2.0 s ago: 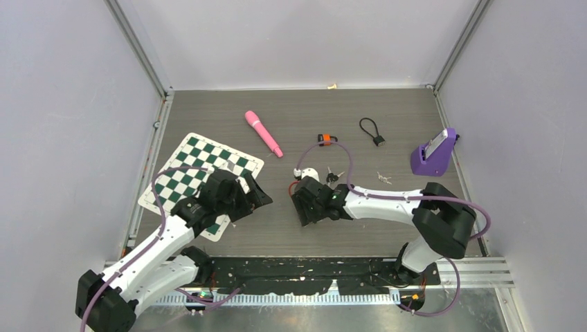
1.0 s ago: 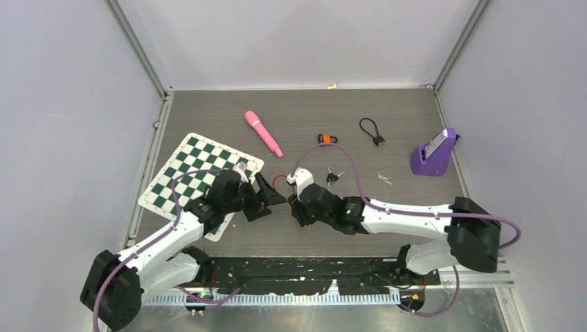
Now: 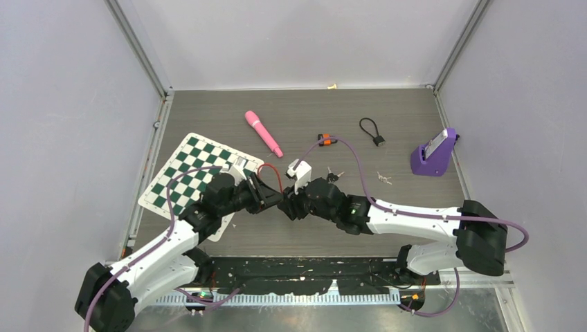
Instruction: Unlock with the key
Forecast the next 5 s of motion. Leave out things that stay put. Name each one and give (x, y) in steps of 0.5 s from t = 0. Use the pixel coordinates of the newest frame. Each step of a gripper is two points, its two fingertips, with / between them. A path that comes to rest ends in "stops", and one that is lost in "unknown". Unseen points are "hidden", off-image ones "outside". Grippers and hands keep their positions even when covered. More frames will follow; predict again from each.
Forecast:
robot's left gripper: (279, 200)/(284, 196) (277, 193)/(279, 191) (275, 192)/(277, 190) (276, 193)/(278, 191) (276, 193)/(278, 191) (276, 192)/(278, 190) (273, 193)/(279, 187) (274, 193)/(281, 186) (276, 192)/(278, 189) (272, 188)/(274, 184) (271, 187)/(273, 184)
robot's right gripper: (280, 205)/(287, 198) (276, 201)/(284, 194) (280, 199)/(290, 189) (275, 201)/(286, 190) (275, 202)/(285, 192) (277, 201)/(283, 195) (278, 200)/(284, 194) (278, 200)/(285, 194) (278, 199)/(285, 194) (285, 193)/(295, 185) (284, 204)/(291, 196)

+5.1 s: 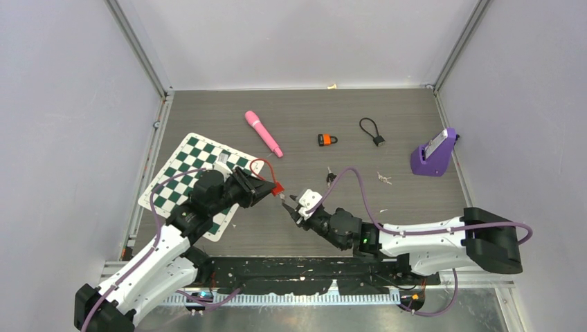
red cable padlock: (268, 177) (269, 177) (268, 177) (270, 175) (271, 175) (270, 183) (270, 191) (271, 181) (271, 165) (274, 148) (278, 143)
small silver key: (283, 196) (283, 196) (282, 196) (284, 194) (283, 195) (280, 200) (277, 206) (279, 202) (283, 188) (288, 171) (289, 166)
robot's left gripper: (271, 187)/(273, 184) (272, 187)/(274, 184) (271, 187)/(273, 184) (273, 186)/(274, 183) (275, 182)/(275, 181) (269, 191)/(279, 179) (273, 199)/(282, 190) (275, 194)/(278, 192) (274, 169)/(275, 167) (282, 153)/(282, 151) (285, 151)/(285, 149)
robot's right gripper: (283, 204)/(289, 196) (278, 199)/(283, 193) (281, 194)/(281, 193) (283, 193)/(284, 192) (285, 194)/(285, 194) (286, 199)/(286, 198) (276, 205)/(276, 205) (274, 206)/(278, 199) (295, 188)/(311, 176) (305, 173)/(313, 169) (295, 169)/(298, 166)

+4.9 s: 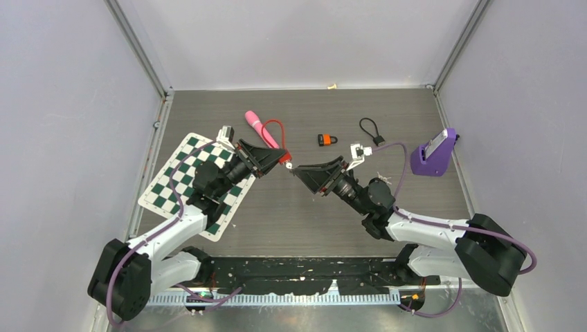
red cable padlock: (278, 143) (279, 144) (279, 143) (278, 141) (273, 141) (269, 142) (267, 143) (264, 144) (262, 141) (266, 146) (274, 157)
small silver key: (289, 166) (290, 167) (290, 166) (290, 165) (288, 164) (286, 164) (285, 162) (283, 163) (283, 160) (287, 166) (290, 178)
robot's left gripper: (285, 151)/(284, 149) (287, 153)/(286, 151) (287, 152)/(286, 150) (287, 150)/(287, 149) (282, 153)/(283, 152) (282, 153)/(284, 152) (279, 151)/(280, 150) (276, 152)/(277, 150) (278, 150)/(280, 149) (276, 151)/(278, 150) (282, 166)/(284, 165)
robot's right gripper: (295, 169)/(298, 166) (293, 166)/(295, 165) (291, 166)/(291, 166) (293, 163)/(293, 163) (290, 162)/(290, 162) (288, 162)/(288, 162) (287, 159)/(287, 159) (284, 160)/(284, 160) (286, 156)/(286, 156) (284, 156)/(286, 154) (290, 177)/(300, 161)

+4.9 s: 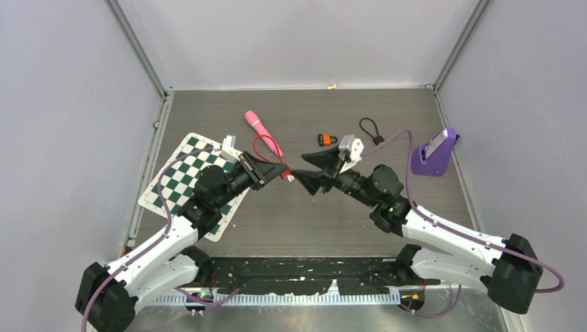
robot's right gripper: (291, 171)/(301, 156) (293, 188)/(303, 174) (288, 184)/(297, 170) (287, 180)/(289, 175) (285, 177)/(288, 173) (286, 170)/(288, 167) (285, 176)/(288, 172) (294, 184)/(302, 169) (287, 192)/(291, 181) (288, 184)/(290, 180) (287, 178)/(287, 177)

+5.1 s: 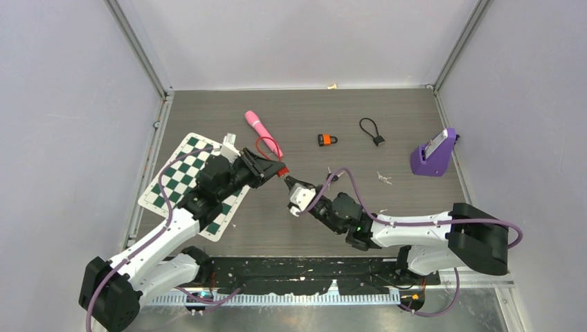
red cable padlock: (273, 158) (271, 159) (266, 160) (269, 159) (272, 164) (269, 160) (272, 157) (272, 156) (272, 155) (276, 150) (288, 142)
small silver key: (286, 179) (283, 181) (282, 179) (292, 170) (295, 177) (294, 175) (297, 172) (297, 171) (297, 169) (296, 170) (292, 173)
robot's left gripper: (281, 167)/(283, 164) (278, 168)/(280, 166) (273, 172)/(276, 170) (283, 165)/(285, 163) (284, 172)/(286, 169) (280, 167)/(282, 166) (286, 165)/(286, 165) (287, 163)/(287, 163) (287, 162)/(287, 162) (287, 161)/(288, 161) (295, 157)/(295, 158)
robot's right gripper: (286, 177)/(287, 176) (284, 179)/(284, 178) (281, 177)/(281, 177) (292, 165)/(293, 164) (293, 176)/(295, 172) (304, 171)/(314, 160) (302, 165)/(304, 162) (300, 167)/(299, 165) (298, 170)/(298, 169) (296, 169)/(296, 169) (290, 172)/(290, 172)

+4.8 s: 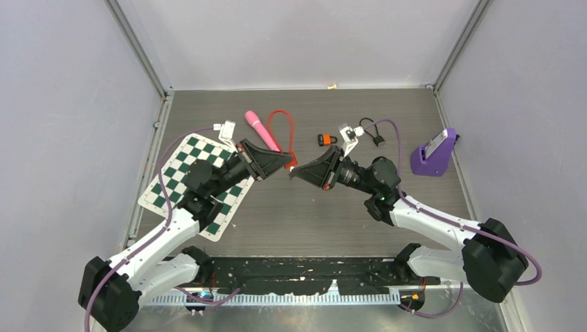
red cable padlock: (284, 141) (295, 144) (288, 146) (284, 147) (275, 150) (269, 153) (268, 152) (273, 158) (278, 161) stops
small silver key: (293, 172) (292, 176) (294, 175) (296, 174) (297, 167) (296, 159) (294, 161) (297, 172) (299, 178) stops
robot's left gripper: (291, 156)/(292, 157) (294, 159)/(294, 160) (292, 161)/(294, 162) (291, 160)/(293, 160) (288, 162)/(289, 162) (284, 161)/(286, 160) (280, 158)/(282, 157) (280, 169)/(281, 167) (289, 172)/(290, 170) stops
robot's right gripper: (292, 171)/(292, 170) (292, 173)/(292, 173) (296, 173)/(296, 173) (297, 170)/(297, 170) (300, 159)/(300, 159) (294, 156)/(294, 156) (293, 157)/(293, 157) (311, 167)/(319, 153) (303, 189)/(308, 176) (300, 188)/(303, 178) (299, 181)/(301, 177)

